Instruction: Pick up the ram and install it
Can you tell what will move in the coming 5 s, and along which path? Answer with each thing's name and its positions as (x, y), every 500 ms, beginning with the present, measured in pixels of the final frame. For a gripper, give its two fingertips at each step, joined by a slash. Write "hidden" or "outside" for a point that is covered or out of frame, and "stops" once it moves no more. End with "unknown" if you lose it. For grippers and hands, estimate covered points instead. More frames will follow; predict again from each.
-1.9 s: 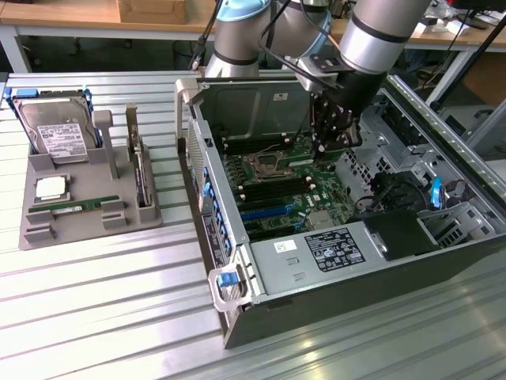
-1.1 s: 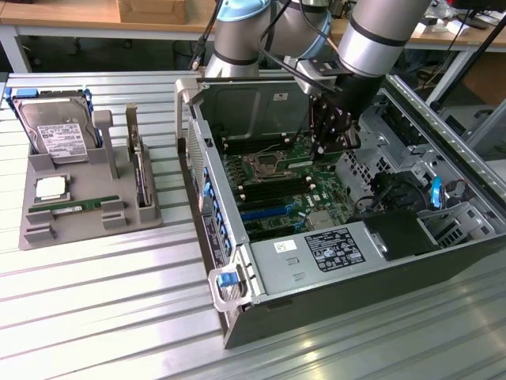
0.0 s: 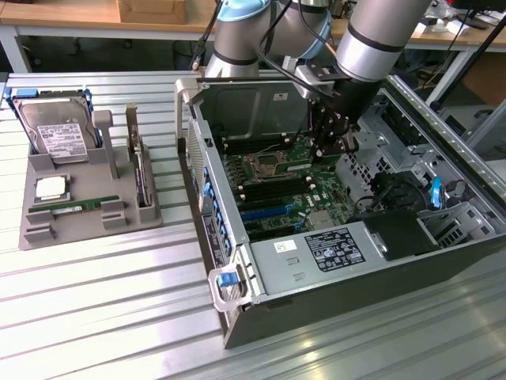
green RAM stick: (309, 164) (308, 165) (308, 165) (307, 166) (307, 167) (306, 168) (306, 169) (305, 170) (305, 171) stops
gripper: (313, 160)/(314, 161) (313, 161)/(313, 161) (312, 162)/(313, 163) (312, 163)/(312, 163) (312, 163)/(312, 164) (311, 164)/(312, 165) (311, 165)/(311, 165) (311, 166)/(311, 166) (310, 166)/(311, 167) (309, 167)/(310, 168) (306, 169)/(306, 170)

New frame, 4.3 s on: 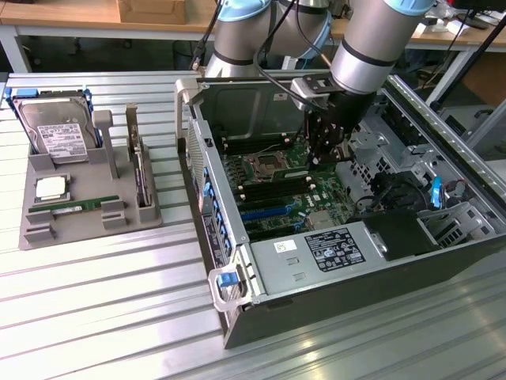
green RAM stick: (304, 171) (303, 173) (297, 176) (289, 180) (285, 182) (281, 185) (281, 186) stops
gripper: (310, 167)/(310, 168) (308, 168)/(308, 169) (302, 171)/(303, 171) (297, 176)/(297, 176) (290, 179)/(291, 179) (288, 180)/(288, 180) (287, 182)/(287, 183) stops

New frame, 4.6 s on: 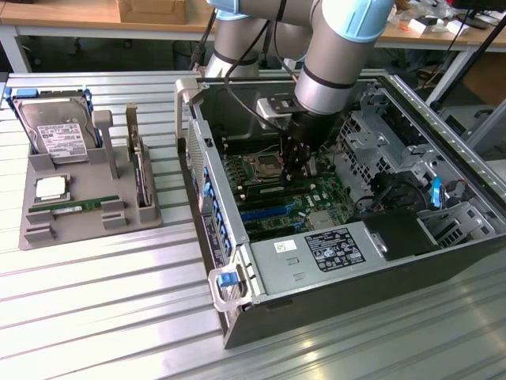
gripper: (285, 183)/(285, 184) (284, 184)/(285, 185) (284, 181)/(286, 185) (290, 176)/(290, 176) (310, 173)/(310, 173) (323, 172)/(323, 172) (328, 167)/(328, 167) (328, 166)/(328, 166) (320, 170)/(320, 170) (315, 174)/(315, 174) (313, 179)/(313, 179)

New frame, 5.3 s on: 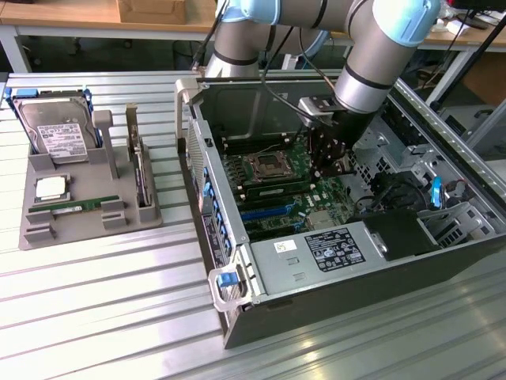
gripper: (312, 180)/(312, 181) (313, 179)/(313, 179) (301, 178)/(301, 179) (283, 181)/(283, 181) (259, 187)/(259, 187) (258, 189)/(258, 189) (260, 185)/(260, 185) (281, 180)/(281, 180) (304, 178)/(304, 178) (324, 175)/(324, 175) (335, 170)/(335, 170)

